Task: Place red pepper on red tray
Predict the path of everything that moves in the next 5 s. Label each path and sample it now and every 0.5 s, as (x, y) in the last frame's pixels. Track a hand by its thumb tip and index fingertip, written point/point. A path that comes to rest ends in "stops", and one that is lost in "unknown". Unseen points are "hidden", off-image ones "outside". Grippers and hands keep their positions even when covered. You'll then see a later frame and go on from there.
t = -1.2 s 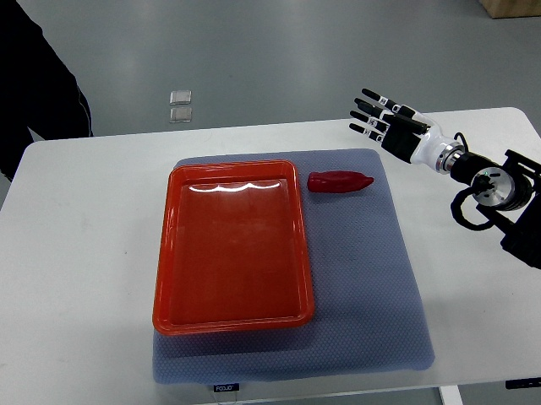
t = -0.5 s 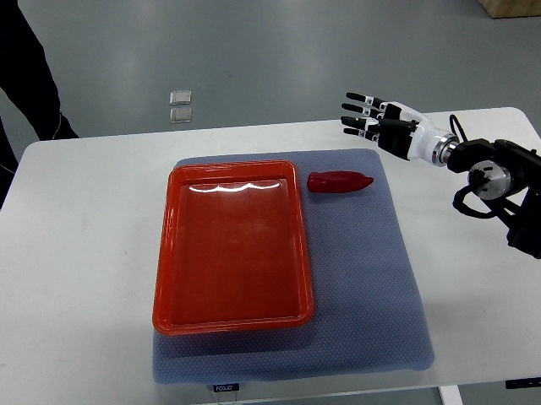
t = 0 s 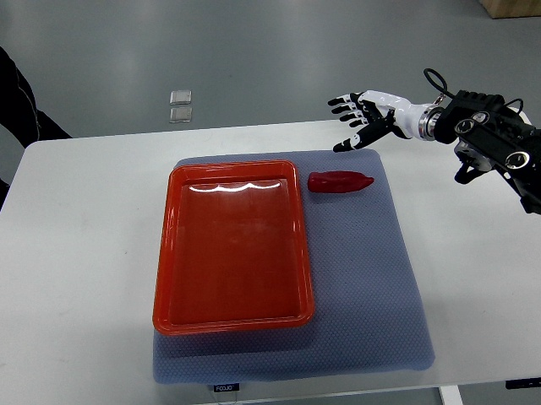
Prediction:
red pepper: (339, 181) (339, 181) (339, 181) (339, 182) (300, 200) (262, 217) (223, 234) (227, 235) (232, 236) stops
black and white robot hand: (334, 149)/(328, 103) (345, 182)/(325, 136) (341, 192)/(320, 164) (341, 188)/(325, 172) (306, 204)/(286, 190) (271, 221)/(247, 208) (235, 237)/(207, 226) (236, 229)/(205, 197) (238, 220)/(203, 168) (279, 172)/(259, 126) (344, 144)/(322, 114)

